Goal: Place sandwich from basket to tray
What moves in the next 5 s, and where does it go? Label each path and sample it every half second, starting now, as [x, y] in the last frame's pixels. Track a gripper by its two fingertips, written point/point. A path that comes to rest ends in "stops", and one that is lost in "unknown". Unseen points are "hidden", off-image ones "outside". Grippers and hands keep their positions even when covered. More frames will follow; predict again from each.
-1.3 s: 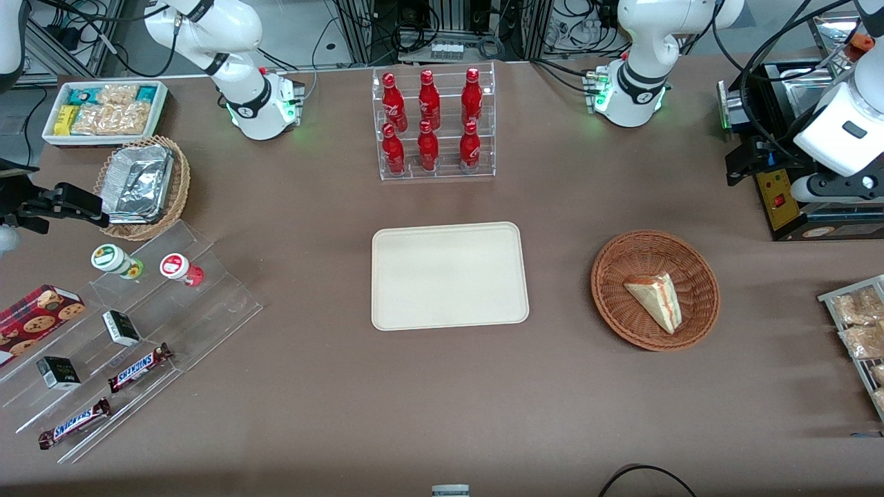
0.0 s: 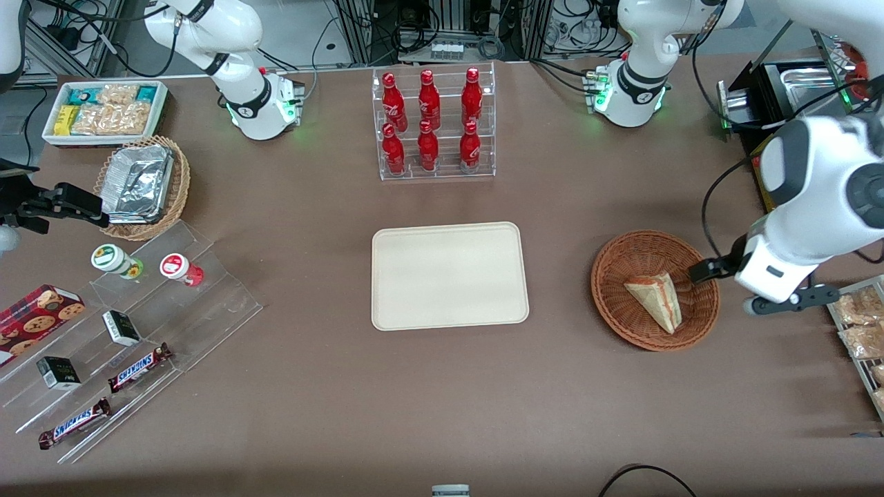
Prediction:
wrapped triangular sandwich: [656, 300] [656, 300] [656, 300] [656, 300] [657, 299] [646, 284] [571, 265] [510, 264] [455, 269] [444, 273] [444, 272]
gripper: [698, 278]/[745, 269] [665, 297]/[701, 281] [648, 292]/[681, 276] [642, 293]/[674, 277] [653, 292]/[664, 287] [656, 269]/[663, 266] [568, 238]/[576, 237] [497, 231]/[504, 232] [453, 247]/[459, 247] [443, 259]/[449, 259] [442, 258]/[447, 258]

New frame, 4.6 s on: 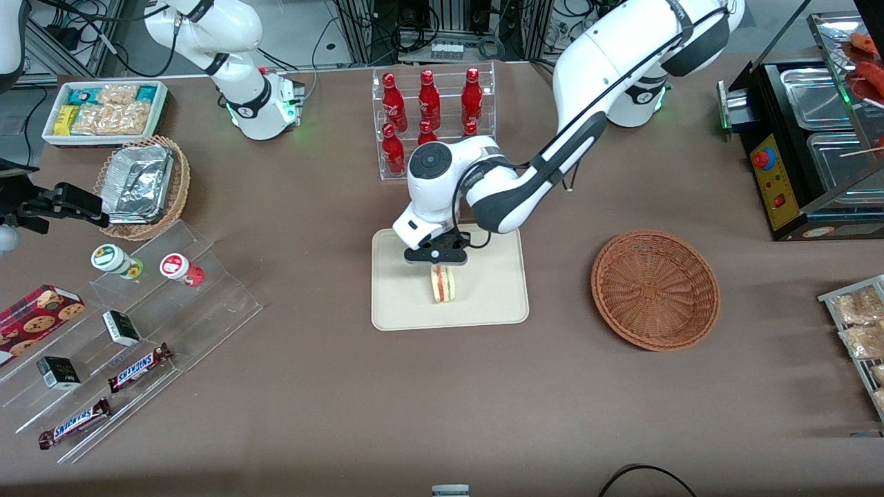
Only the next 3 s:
gripper: [440, 257]/[446, 257] [442, 257]/[448, 257] [432, 260]/[460, 260] [473, 254]/[516, 244] [553, 231]/[603, 219] [643, 213]/[698, 204] [702, 189]/[760, 185]

